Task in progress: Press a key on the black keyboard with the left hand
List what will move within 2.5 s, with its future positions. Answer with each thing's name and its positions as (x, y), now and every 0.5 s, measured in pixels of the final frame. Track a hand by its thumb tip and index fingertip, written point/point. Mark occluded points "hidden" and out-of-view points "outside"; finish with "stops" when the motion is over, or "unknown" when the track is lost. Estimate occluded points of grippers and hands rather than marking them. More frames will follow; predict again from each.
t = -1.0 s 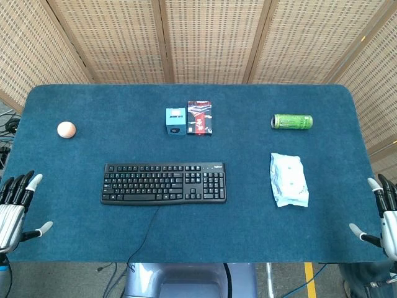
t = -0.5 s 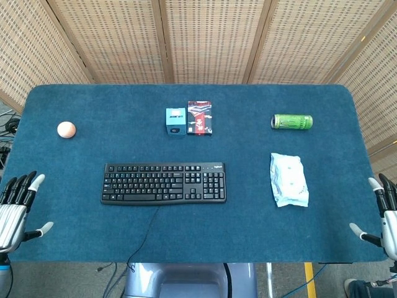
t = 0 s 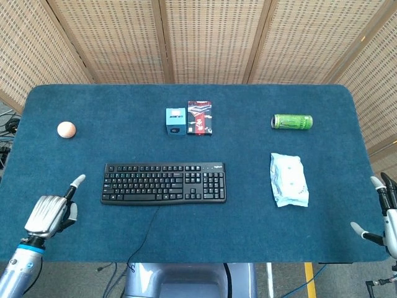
left robot hand: (74, 206)/(84, 176) (101, 210)/(112, 186) (111, 211)/(121, 189) (112, 213)/(122, 191) stops

